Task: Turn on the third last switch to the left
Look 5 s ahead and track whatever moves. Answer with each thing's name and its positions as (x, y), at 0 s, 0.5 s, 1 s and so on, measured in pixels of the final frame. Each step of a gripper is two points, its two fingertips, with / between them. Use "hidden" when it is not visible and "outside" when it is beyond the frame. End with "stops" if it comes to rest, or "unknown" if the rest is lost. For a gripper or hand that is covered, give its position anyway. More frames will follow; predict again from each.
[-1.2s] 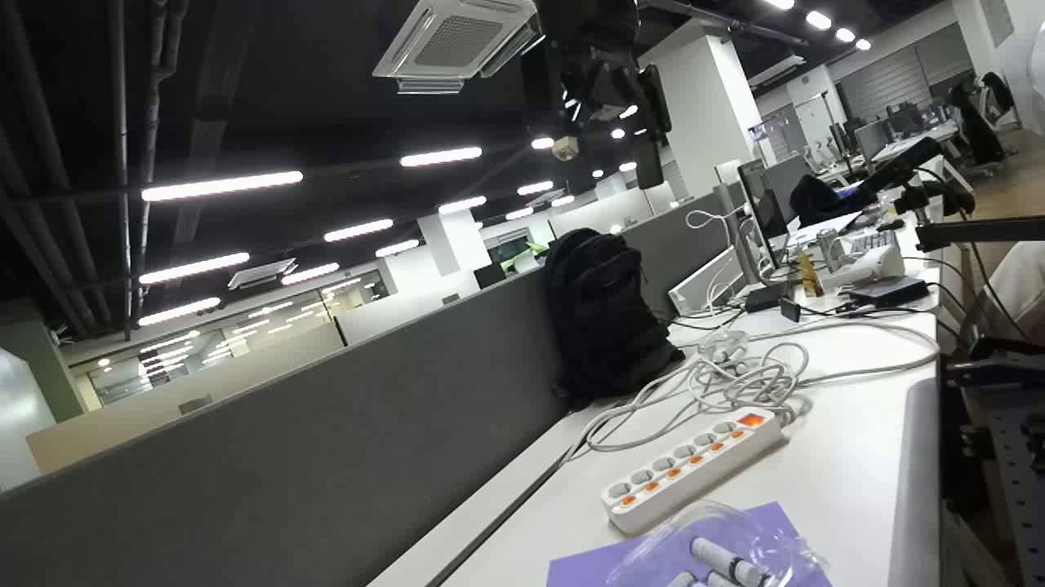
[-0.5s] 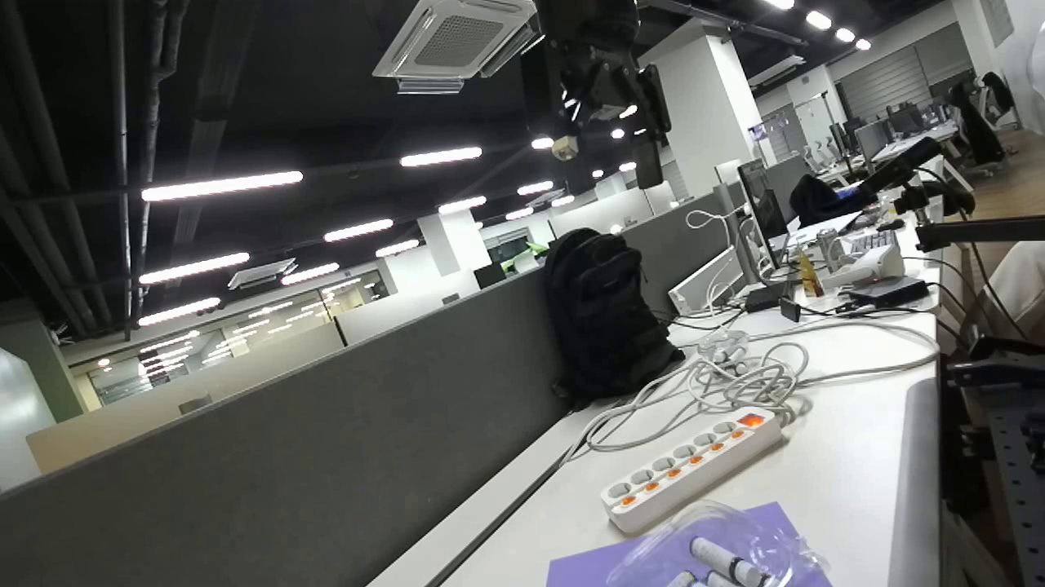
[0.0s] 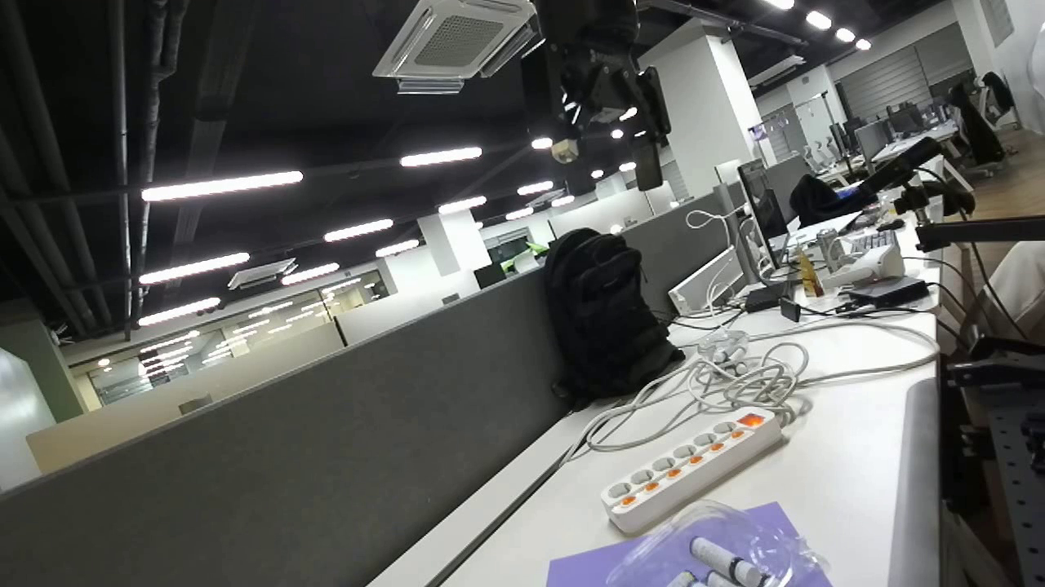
black robot gripper: (580, 194)/(650, 187) (571, 245)/(636, 235) (586, 324)/(642, 310) (600, 360)/(638, 349) (611, 381)/(632, 374) (621, 389)/(628, 386) (637, 404)/(644, 401) (657, 424)/(663, 421) (662, 439)/(669, 436) (668, 453)/(674, 451) (669, 464)/(675, 462)

